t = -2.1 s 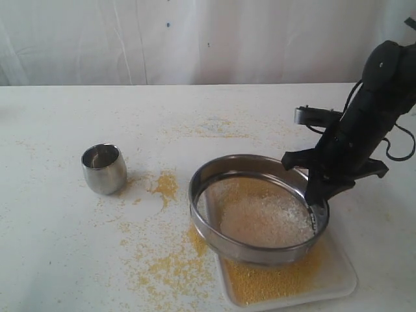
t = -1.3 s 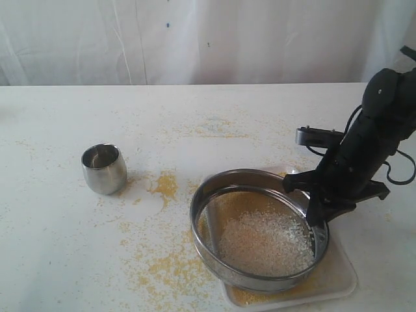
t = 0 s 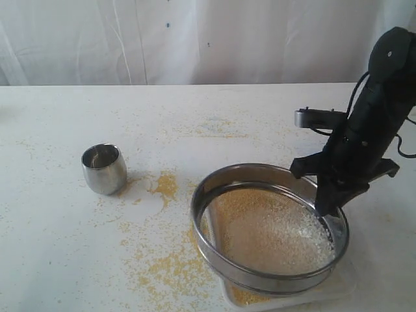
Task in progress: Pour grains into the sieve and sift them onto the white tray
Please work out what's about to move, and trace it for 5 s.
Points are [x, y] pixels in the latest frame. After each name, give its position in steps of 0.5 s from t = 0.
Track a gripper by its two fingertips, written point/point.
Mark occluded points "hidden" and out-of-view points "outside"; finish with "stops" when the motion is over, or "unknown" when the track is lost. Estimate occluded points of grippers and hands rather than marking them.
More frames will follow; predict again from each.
round metal sieve: [270, 229] [268, 210] [261, 199] [262, 217] [261, 206] [263, 199] [270, 208] [271, 233] [252, 222] [258, 218] [268, 221]
robot's right gripper: [319, 211]/[322, 211] [320, 215]/[322, 215] [312, 210]/[315, 210] [311, 197]/[314, 197] [311, 188]/[314, 188] [314, 191]/[317, 191] [326, 209]/[329, 209] [327, 223]/[330, 223] [306, 222]/[309, 222] [310, 217]/[313, 217] [322, 210]/[325, 210]

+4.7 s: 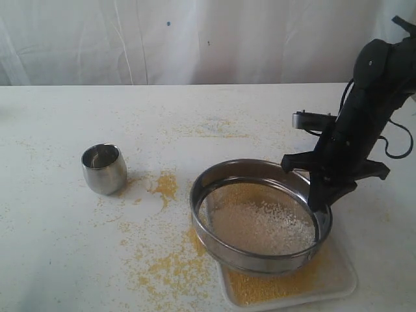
round metal sieve: [261, 217] [272, 223] [272, 237] [271, 231] [267, 223] [266, 217] [267, 216] [263, 216] [260, 217] stops
robot's right gripper: [310, 211]/[313, 212] [324, 213]/[326, 213] [324, 221]/[326, 221] [320, 214]/[323, 214] [317, 222]/[320, 222] [312, 160]/[314, 160] [319, 196]/[321, 195] [311, 198]/[318, 197] [301, 193]/[322, 193] [310, 102]/[330, 106] outside

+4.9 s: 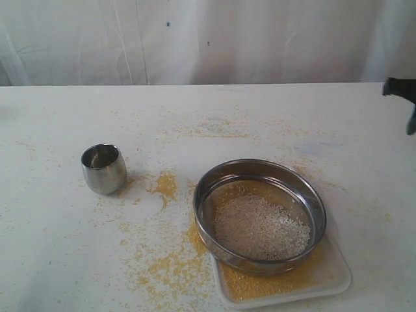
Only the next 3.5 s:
robot's right gripper: [413, 133]/outside outside outside outside outside outside stops

